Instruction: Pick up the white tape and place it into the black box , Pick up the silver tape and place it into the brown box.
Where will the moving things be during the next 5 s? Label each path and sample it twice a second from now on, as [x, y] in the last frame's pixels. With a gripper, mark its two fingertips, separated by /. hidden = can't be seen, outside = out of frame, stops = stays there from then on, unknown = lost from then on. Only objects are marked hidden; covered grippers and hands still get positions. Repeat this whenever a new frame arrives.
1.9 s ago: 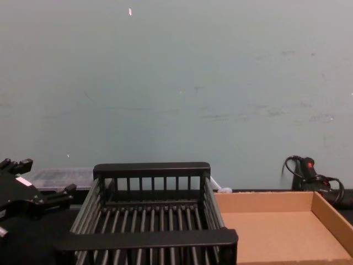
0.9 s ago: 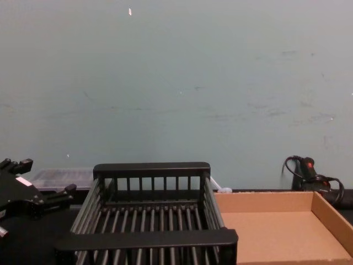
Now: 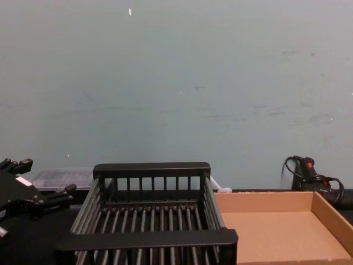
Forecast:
silver tape roll: hidden hidden [352, 255] [343, 229] [336, 228] [333, 242] [334, 239] stops
right gripper: outside outside outside outside [340, 207]/[351, 199] [335, 209]/[352, 192] [329, 213]/[352, 183] [329, 213]/[352, 183] [310, 234]/[338, 204] [292, 256]/[322, 226] outside

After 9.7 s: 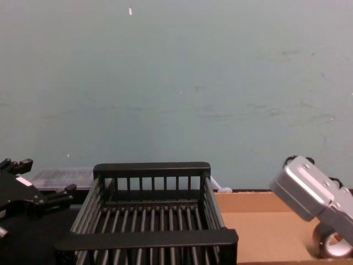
white tape roll: hidden hidden hidden hidden hidden [300, 250] [281, 218] [245, 193] [206, 179] [193, 175] [185, 212]
right gripper: outside outside outside outside [304, 259]/[308, 257] [313, 237]/[317, 232] [292, 205]/[296, 201] [254, 180]/[258, 176] [217, 166]/[221, 163] [204, 162]/[207, 159] [201, 163]/[212, 157]

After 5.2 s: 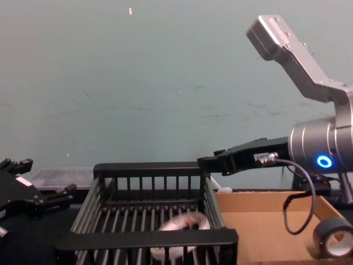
white tape roll: [180, 236] [181, 250] stops
right gripper: [199, 165]/[216, 156] [191, 168]/[223, 152] [209, 159]/[245, 141] [246, 151]/[287, 130] [287, 166]/[331, 139] [304, 186]/[349, 154] [307, 188]/[352, 156] stops

